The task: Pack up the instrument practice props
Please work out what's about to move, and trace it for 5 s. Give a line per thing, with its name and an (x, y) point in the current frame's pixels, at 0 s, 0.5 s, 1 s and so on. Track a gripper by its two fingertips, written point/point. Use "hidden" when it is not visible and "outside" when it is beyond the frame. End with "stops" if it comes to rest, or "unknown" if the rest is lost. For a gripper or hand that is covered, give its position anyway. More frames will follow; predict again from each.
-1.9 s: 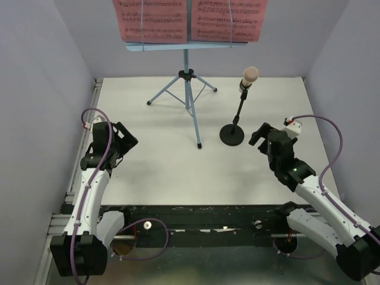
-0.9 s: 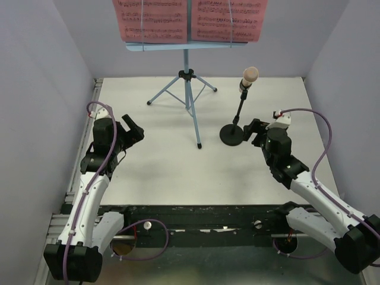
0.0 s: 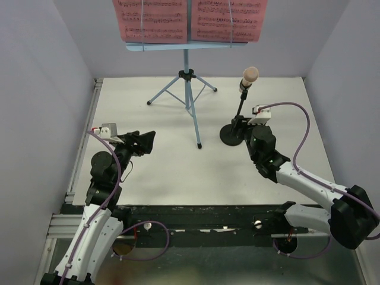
pink microphone on black stand: (239, 108) (239, 108) (239, 108) (242, 111) (239, 119) (226, 137) (210, 151) (202, 152) (197, 153) stops
robot's left gripper: (140, 131)/(154, 131) (139, 130)/(154, 131) (139, 131)/(153, 131) (140, 132)/(153, 133) (145, 133)/(157, 134) (171, 143)/(181, 150) (179, 150)/(189, 159) (171, 148)/(182, 156) (171, 148)/(183, 156) (187, 152)/(199, 161) (193, 142)/(204, 150)
robot's right gripper: (233, 119)/(248, 119) (240, 113)/(251, 114) (237, 109)/(243, 109) (241, 110)/(241, 110) (237, 118)/(237, 118) (217, 146)/(217, 146) (205, 160)/(205, 160) (195, 156)/(195, 156) (197, 157)/(208, 147) (211, 163)/(221, 155) (215, 166)/(224, 159)

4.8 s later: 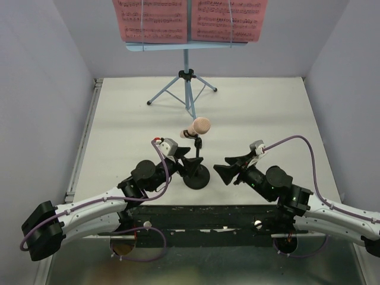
pink microphone on black stand: (197, 153) (197, 153) (196, 153) (191, 152) (182, 151) (179, 153) stops
robot's left gripper: (191, 148)/(203, 157) (195, 142)/(203, 149) (199, 147)/(203, 150) (197, 148)/(197, 148) (186, 147)/(186, 147) (185, 149)/(185, 149) stops
robot's right gripper: (215, 165)/(225, 158) (213, 166)/(223, 161) (210, 169)/(219, 164) (201, 175)/(209, 173) (194, 169)/(198, 170) (185, 167)/(188, 168) (184, 168)/(185, 170) (183, 167)/(184, 169) (182, 163)/(182, 165) (182, 166)/(182, 169) (182, 167)/(182, 168)

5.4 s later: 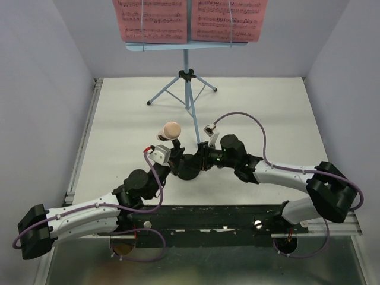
pink microphone on black stand: (179, 151) (182, 148) (187, 149) stops
robot's left gripper: (184, 148)/(184, 148) (188, 145)/(188, 145) (194, 146)/(194, 146) (196, 146)/(196, 146) (194, 147)/(194, 147) (194, 148)/(194, 148) (193, 149)/(193, 149) (192, 150)/(192, 150) (192, 150)/(192, 150) (192, 149)/(192, 149) (195, 148)/(195, 148)
robot's right gripper: (185, 163)/(186, 162) (187, 161)/(189, 159) (194, 161)/(196, 159) (195, 164)/(204, 155) (206, 155)/(220, 148) (195, 166)/(202, 162) (194, 167)/(199, 167) (192, 163)/(194, 166) (191, 166)/(192, 167) (191, 165)/(193, 165) (191, 166)/(195, 162)

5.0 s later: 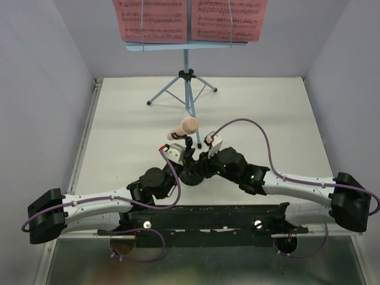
pink microphone on black stand: (188, 151) (191, 152) (194, 151) (195, 152) (195, 153) (196, 150) (195, 151) (196, 151) (196, 150) (193, 152) (192, 153)
robot's left gripper: (194, 148)/(194, 148) (197, 150)/(197, 150) (198, 150)/(198, 150) (199, 150)/(199, 150) (199, 151)/(199, 151) (193, 151)/(202, 156) (193, 151)/(200, 155) (200, 149)/(203, 151) (201, 150)/(201, 150) (197, 151)/(197, 151) (197, 152)/(197, 152)
robot's right gripper: (191, 166)/(195, 163) (195, 164)/(199, 161) (195, 166)/(202, 161) (197, 171)/(210, 161) (199, 167)/(210, 162) (203, 163)/(216, 159) (209, 162)/(220, 159) (207, 166)/(218, 164) (206, 171)/(215, 172) (201, 168)/(206, 171) (197, 166)/(199, 170)

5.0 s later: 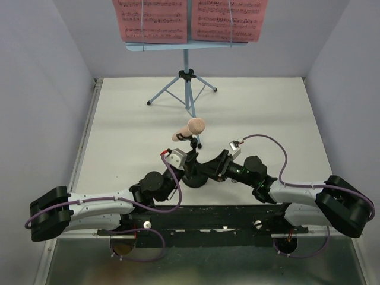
pink microphone on black stand: (192, 153) (192, 153) (191, 154) (191, 153) (192, 152) (194, 153) (197, 154) (197, 154) (197, 156) (197, 157) (198, 159)
robot's left gripper: (197, 152)/(197, 152) (197, 153)/(197, 153) (196, 153)/(196, 153) (195, 152)/(195, 152) (195, 151)/(195, 151) (199, 152)/(199, 152) (201, 154)/(201, 154) (202, 154)/(202, 154) (203, 156)/(203, 156) stops
robot's right gripper: (197, 166)/(200, 170) (196, 164)/(197, 167) (195, 165)/(197, 168) (195, 167)/(195, 167) (196, 164)/(196, 164) (199, 167)/(199, 167) (199, 171)/(201, 169) (201, 180)/(214, 169) (211, 172)/(222, 169) (205, 171)/(210, 172) (201, 173)/(203, 175)

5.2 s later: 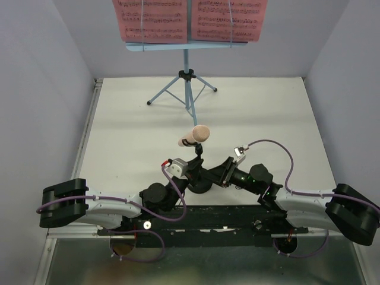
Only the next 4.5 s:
pink microphone on black stand: (198, 159) (197, 160) (195, 159) (193, 160) (194, 162) (194, 163) (194, 163) (194, 165) stops
robot's left gripper: (202, 159)/(202, 159) (202, 160)/(202, 160) (201, 160)/(201, 160) (198, 161)/(198, 161) (199, 163)/(199, 163) (195, 163)/(203, 167) (191, 161)/(202, 166) (194, 157)/(203, 160) (185, 160)/(199, 162) (181, 159)/(197, 159)
robot's right gripper: (201, 173)/(203, 175) (200, 171)/(202, 173) (201, 172)/(201, 172) (199, 167)/(199, 167) (199, 169)/(210, 161) (207, 166)/(219, 160) (208, 167)/(221, 161) stops

